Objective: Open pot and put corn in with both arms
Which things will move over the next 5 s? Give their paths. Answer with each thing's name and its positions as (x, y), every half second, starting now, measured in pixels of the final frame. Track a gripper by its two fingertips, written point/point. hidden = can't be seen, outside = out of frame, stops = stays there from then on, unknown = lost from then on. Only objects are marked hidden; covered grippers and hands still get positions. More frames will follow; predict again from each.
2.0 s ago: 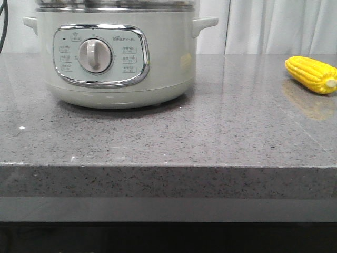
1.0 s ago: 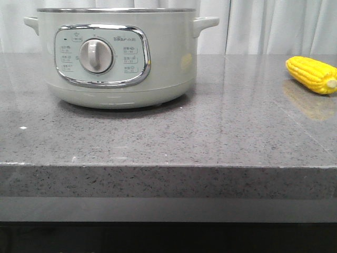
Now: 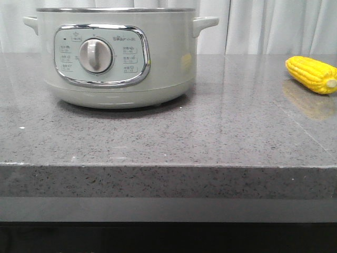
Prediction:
yellow corn cob: (312, 75) (312, 75) (312, 75) (312, 75) (312, 62) (319, 0) hidden hidden (125, 4) hidden hidden
robot's right gripper: outside (313, 43)/outside (298, 60)/(332, 60) (296, 71)/(329, 71) (305, 72)/(330, 71) outside outside outside (124, 3)/(146, 5) outside/(150, 0) outside

